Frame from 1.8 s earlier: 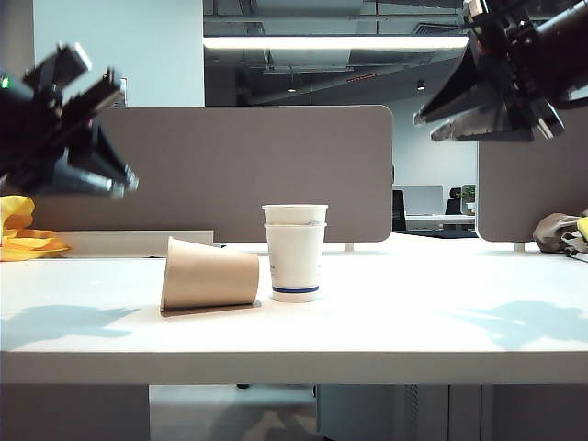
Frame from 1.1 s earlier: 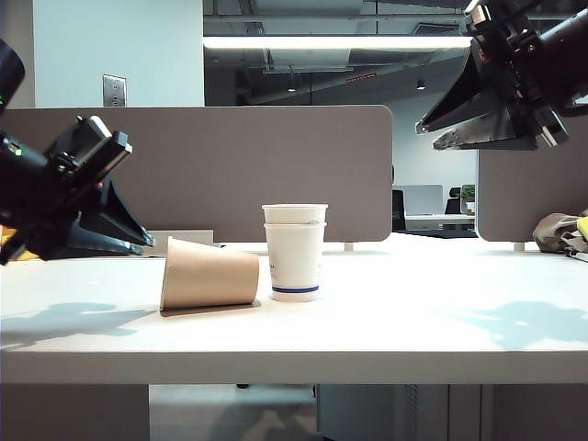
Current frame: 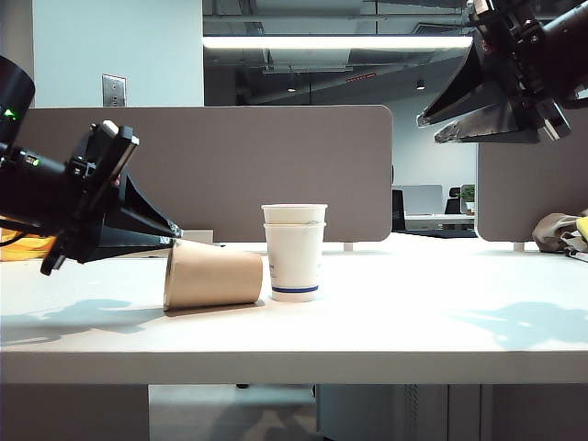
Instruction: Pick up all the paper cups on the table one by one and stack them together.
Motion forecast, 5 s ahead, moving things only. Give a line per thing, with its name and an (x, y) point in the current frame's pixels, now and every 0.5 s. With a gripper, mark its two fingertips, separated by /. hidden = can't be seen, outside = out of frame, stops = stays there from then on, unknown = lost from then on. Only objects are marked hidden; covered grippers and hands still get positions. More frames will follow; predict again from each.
brown paper cup: (211, 276) (217, 271) (204, 193) (173, 81) (197, 56) (232, 71) (244, 117) (264, 119) (271, 144) (270, 164) (280, 175)
robot's left gripper: (174, 246)/(181, 237) (191, 242)/(193, 238) (190, 172)/(191, 169) (152, 40)/(154, 38) (198, 0)/outside (238, 28)/(241, 26) (255, 77)/(257, 76) (272, 76)/(274, 75) (281, 107)/(283, 106) (277, 130)/(279, 129) (288, 144)/(290, 142)
robot's right gripper: (420, 120)/(435, 136) (421, 122)/(434, 136) (421, 122)/(434, 136) (419, 125)/(432, 139) (420, 129)/(433, 144) (420, 136)/(434, 151) (422, 143)/(435, 159) (423, 152)/(437, 170) (427, 135)/(440, 155) (429, 129)/(442, 149) (431, 112)/(444, 133)

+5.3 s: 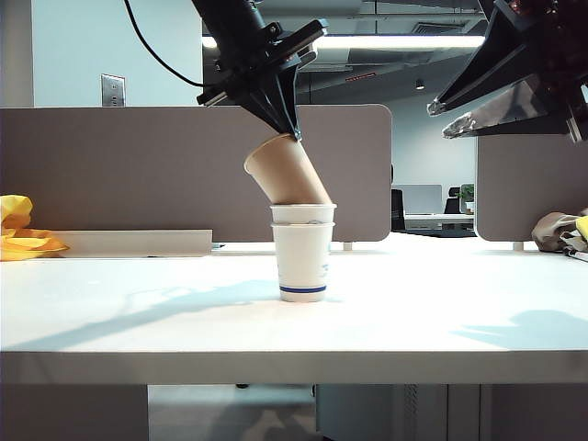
brown paper cup: (289, 178) (291, 177) (291, 177) (300, 209) (305, 225) stops
robot's left gripper: (297, 142)/(301, 140) (293, 145)/(310, 137) (301, 143)/(317, 135) (319, 154)/(332, 148) (321, 142)/(333, 136) outside outside outside outside outside outside
robot's right gripper: (431, 112)/(444, 132) (431, 112)/(444, 132) (427, 101)/(439, 122) (426, 99)/(438, 120) (426, 98)/(438, 119) (452, 27)/(466, 43) outside outside outside outside outside

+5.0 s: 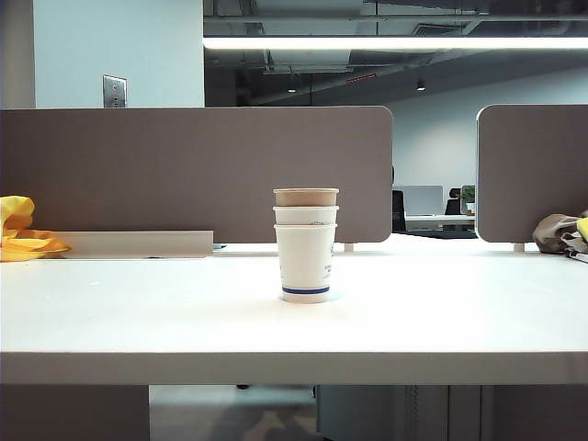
robot's left gripper: outside outside outside outside outside outside (5, 136)/(18, 134) (5, 140)/(18, 139) (5, 145)/(18, 144) (3, 146)/(16, 145) outside

